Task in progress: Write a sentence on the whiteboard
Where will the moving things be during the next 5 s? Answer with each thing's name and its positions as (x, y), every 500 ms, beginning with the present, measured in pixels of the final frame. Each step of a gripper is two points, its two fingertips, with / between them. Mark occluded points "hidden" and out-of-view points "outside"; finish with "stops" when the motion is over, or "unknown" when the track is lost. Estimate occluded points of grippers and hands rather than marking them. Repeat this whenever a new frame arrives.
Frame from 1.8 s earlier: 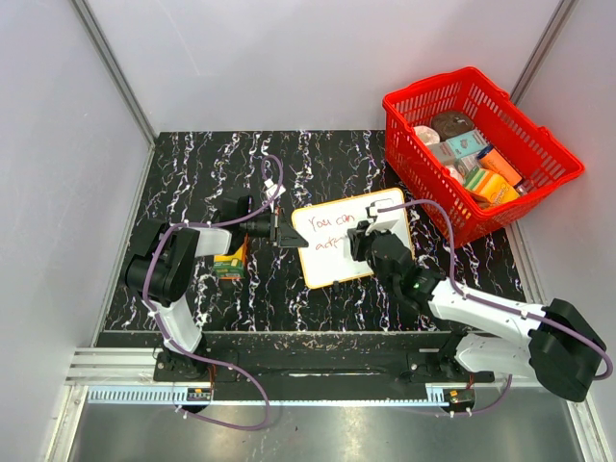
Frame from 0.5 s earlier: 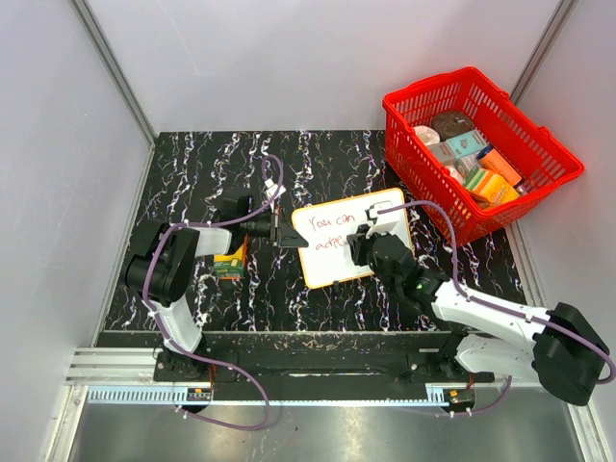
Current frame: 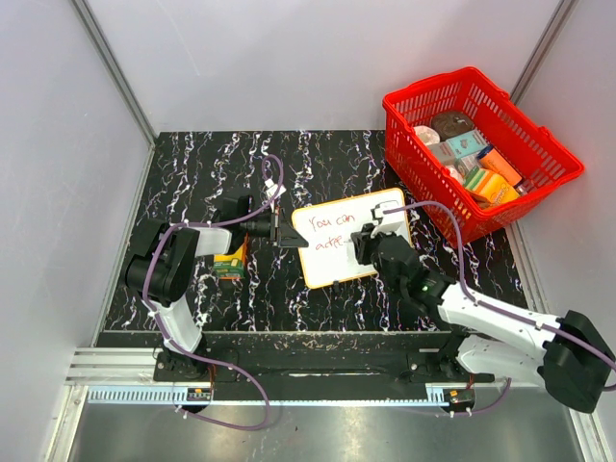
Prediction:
red marker pen: (358, 239) (363, 232) (368, 228) (369, 228) (367, 231) (361, 233) (359, 232) (360, 231) (360, 232) (363, 238) (365, 236)
robot's right gripper: (354, 233)/(358, 232) (359, 227)/(363, 226) (367, 219)/(371, 218) (367, 222)/(371, 222) (365, 225)/(369, 224) (359, 226)/(362, 226) (357, 226)/(361, 225) (358, 225)/(362, 225) (358, 226)/(362, 226) (361, 233)/(365, 233) (363, 231)/(367, 230)

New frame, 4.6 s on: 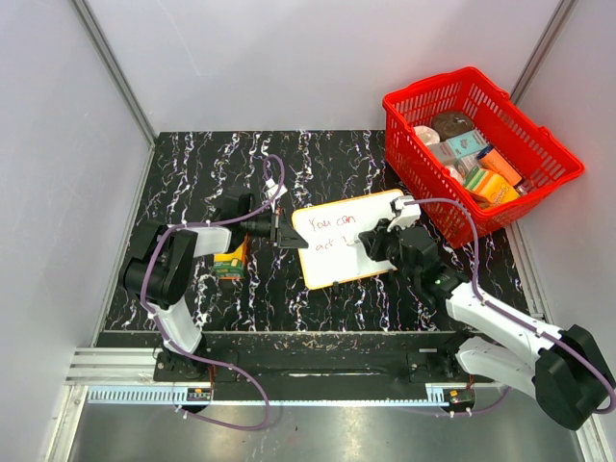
red marker pen: (364, 239) (365, 234) (367, 230) (368, 226) (367, 231) stops
robot's right gripper: (361, 233)/(365, 233) (363, 229)/(367, 228) (364, 225)/(368, 224) (367, 220)/(371, 219) (366, 225)/(370, 225) (363, 228)/(367, 228) (366, 228)/(370, 227) (371, 226)/(375, 226) (368, 225)/(372, 224) (365, 225)/(369, 225) (365, 229)/(369, 229)

